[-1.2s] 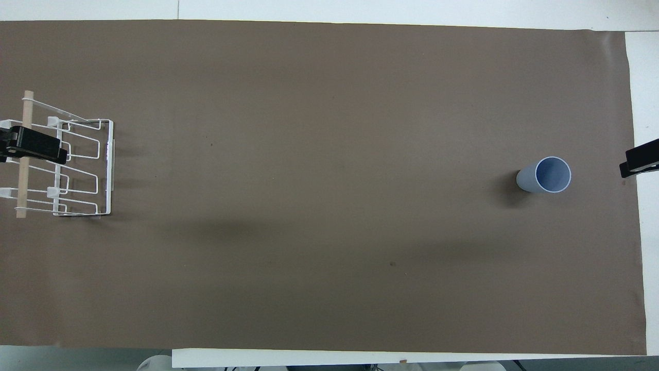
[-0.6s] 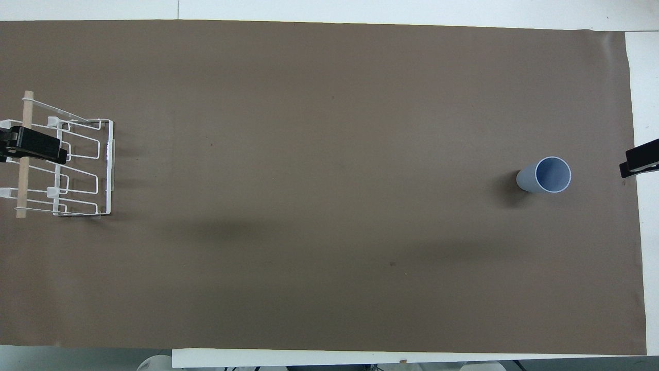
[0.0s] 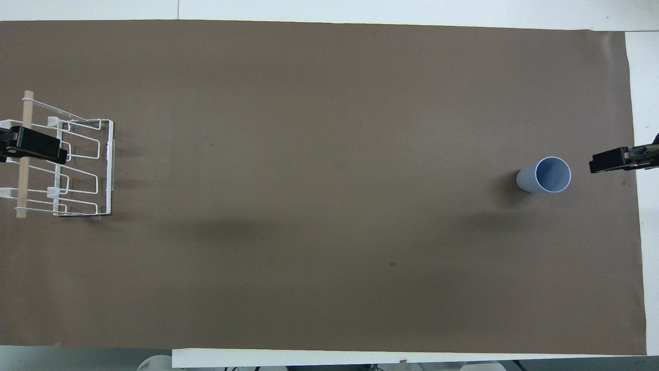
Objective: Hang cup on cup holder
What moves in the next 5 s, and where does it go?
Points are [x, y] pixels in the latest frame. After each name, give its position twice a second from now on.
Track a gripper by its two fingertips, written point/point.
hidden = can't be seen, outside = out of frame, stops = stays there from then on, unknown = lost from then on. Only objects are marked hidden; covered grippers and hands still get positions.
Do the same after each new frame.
light blue cup: [545, 175] [545, 175] [545, 175] [542, 180] [510, 176] [423, 175] [351, 168] [310, 165] [302, 164] [299, 168] [254, 170]
robot's left gripper: [62, 155]/[6, 153] [62, 155]/[6, 153] [62, 155]/[6, 153] [62, 156]/[6, 154] [61, 154]/[5, 164] [129, 146]/[89, 188] [191, 144]/[187, 202] [252, 134]/[259, 190] [284, 139]/[289, 185] [287, 145]/[288, 185] [248, 147]/[247, 186]
robot's right gripper: [648, 162]/[596, 165] [598, 175]/[557, 178] [576, 177]/[547, 179] [558, 182]/[555, 182] [523, 178]/[521, 178] [435, 178]/[434, 178] [354, 178]/[353, 178] [324, 175]/[323, 174] [317, 172]/[316, 171] [317, 175]/[316, 174] [329, 170]/[317, 158]

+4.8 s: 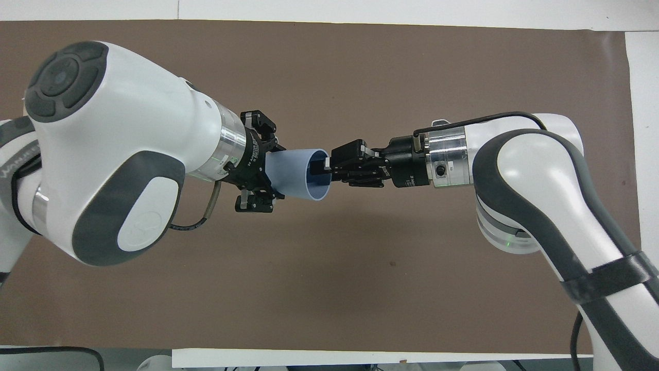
light blue cup: [295, 173] [176, 164] hidden [15, 87] [21, 91] [30, 103] [55, 121] hidden hidden [75, 132] [75, 132]
robot's left gripper: [280, 152]/[279, 192] [167, 141]/[163, 179] [48, 110]/[38, 148] [18, 72]/[6, 107] [19, 73]/[10, 109] [21, 85]/[14, 121] [39, 100]/[33, 136] [49, 98]/[49, 142] [56, 104]/[39, 144] [64, 120]/[25, 151] [46, 132]/outside
robot's right gripper: [318, 176]/[312, 169] [394, 156]/[372, 140] [512, 145]/[476, 142] outside/[610, 159] outside/[612, 169] outside/[608, 173] outside/[604, 176] stops

